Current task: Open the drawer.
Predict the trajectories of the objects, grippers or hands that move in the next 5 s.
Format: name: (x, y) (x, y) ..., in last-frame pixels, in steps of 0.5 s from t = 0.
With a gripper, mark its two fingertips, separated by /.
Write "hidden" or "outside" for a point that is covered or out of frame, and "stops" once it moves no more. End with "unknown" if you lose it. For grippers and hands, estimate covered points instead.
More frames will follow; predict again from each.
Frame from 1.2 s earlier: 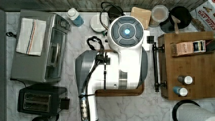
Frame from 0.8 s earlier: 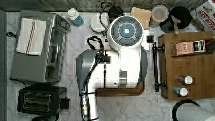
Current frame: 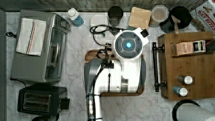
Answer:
gripper: (131, 52)/(113, 48) (141, 60)/(124, 60) (158, 61)/(142, 61) (163, 62)/(147, 62) (161, 63)/(146, 64) (163, 64)/(148, 64) (166, 62)/(150, 61) (163, 62)/(148, 61) (160, 67)/(146, 66) (159, 68)/(146, 68) (158, 68)/(144, 68)

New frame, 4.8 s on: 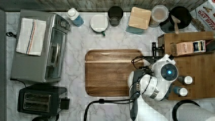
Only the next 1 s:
wooden drawer with black handle: (161, 67) (157, 67) (149, 68)
gripper: (159, 68)/(145, 68) (154, 68)/(141, 67) (144, 69)/(131, 67)

